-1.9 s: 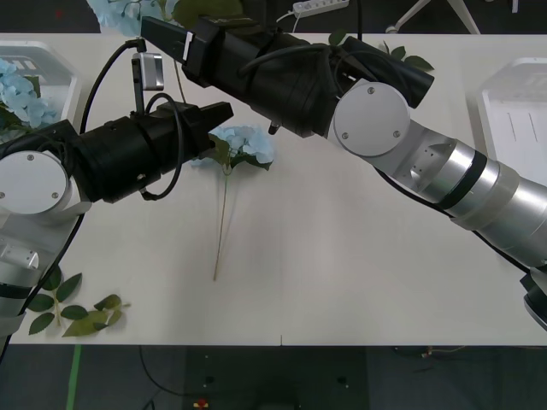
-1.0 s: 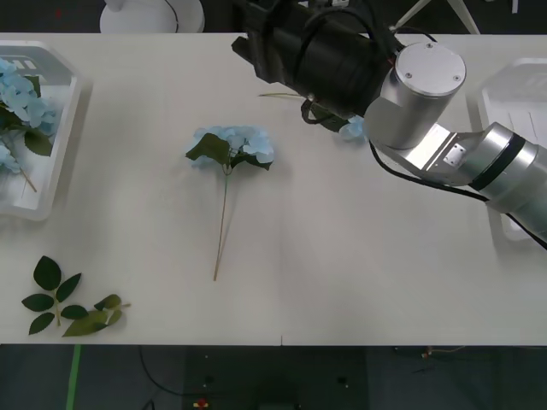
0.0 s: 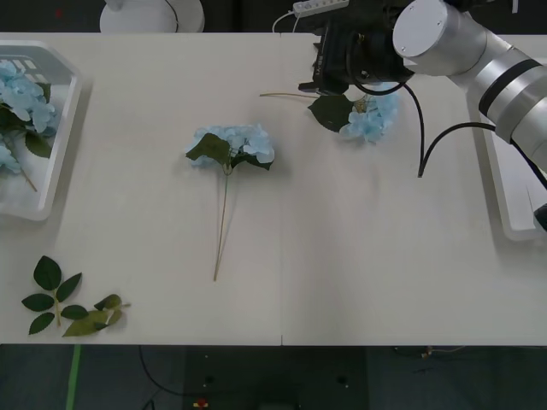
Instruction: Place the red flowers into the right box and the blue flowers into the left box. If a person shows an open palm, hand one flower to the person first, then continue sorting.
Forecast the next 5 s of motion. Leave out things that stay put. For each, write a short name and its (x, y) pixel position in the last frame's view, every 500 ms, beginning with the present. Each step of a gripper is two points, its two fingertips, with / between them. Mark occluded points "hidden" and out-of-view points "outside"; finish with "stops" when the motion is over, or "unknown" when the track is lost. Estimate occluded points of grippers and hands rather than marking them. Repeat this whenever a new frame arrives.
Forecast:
blue hydrangea flower: (349, 110) (349, 110) (349, 110) (353, 120) (362, 145) (381, 162) (407, 174) (411, 176) stops
robot's left gripper: outside (23, 140)/outside (147, 191)/(104, 191) (233, 209)/(191, 200) (244, 199)/(206, 187) (242, 201)/(204, 186) (231, 198)/(215, 192) (199, 187)/(199, 187) (31, 105)/(30, 104) outside outside
robot's right gripper: (310, 31)/(300, 82) (345, 77)/(324, 114) (360, 89)/(338, 124) (355, 106)/(338, 140) (348, 135)/(347, 138) (400, 176)/(400, 176) (403, 161)/(426, 187) (387, 141)/(426, 166) (389, 160)/(427, 183) (388, 165)/(422, 191) (384, 169)/(417, 195)

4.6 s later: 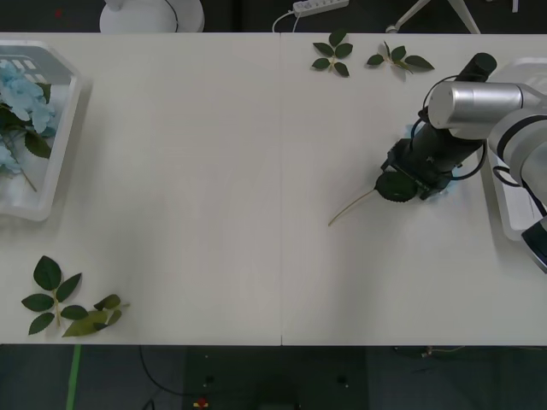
blue hydrangea flower: (410, 175) (412, 173) (413, 172) (398, 144) (359, 75) (306, 41) (239, 37) (214, 38) (214, 38) (213, 38) (201, 38)
robot's left gripper: outside outside outside outside (90, 157)/(57, 165) (134, 198)/(107, 193) (218, 197)/(188, 183) (233, 142)/(201, 138) (251, 114)/(218, 116) (245, 107)/(227, 108) (237, 107)/(236, 107)
robot's right gripper: (386, 168)/(420, 193) (385, 168)/(418, 194) (402, 178)/(408, 182) (387, 170)/(388, 170) (355, 97)/(356, 96) (280, 38)/(281, 37) (199, 39)/(200, 38) (185, 44)/(186, 43) stops

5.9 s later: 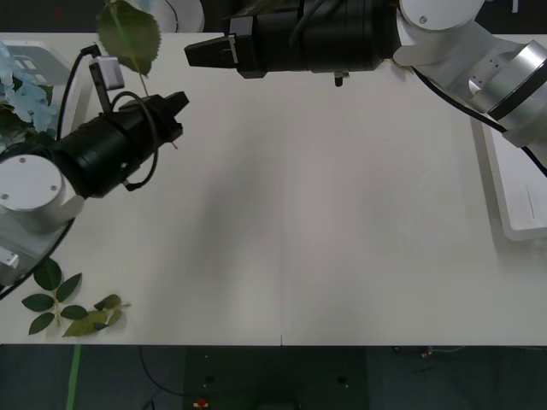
blue hydrangea flower: (131, 34) hidden hidden hidden hidden (19, 177) (19, 177) (19, 177) (19, 177) hidden hidden
robot's left gripper: (191, 97)/(190, 98) outside outside outside outside outside outside outside (105, 184)/(80, 145) (153, 176)/(135, 130) (130, 175)/(123, 127)
robot's right gripper: (187, 52)/(220, 28) (292, 101)/(305, 54) (357, 140)/(351, 79) (363, 132)/(359, 73) stops

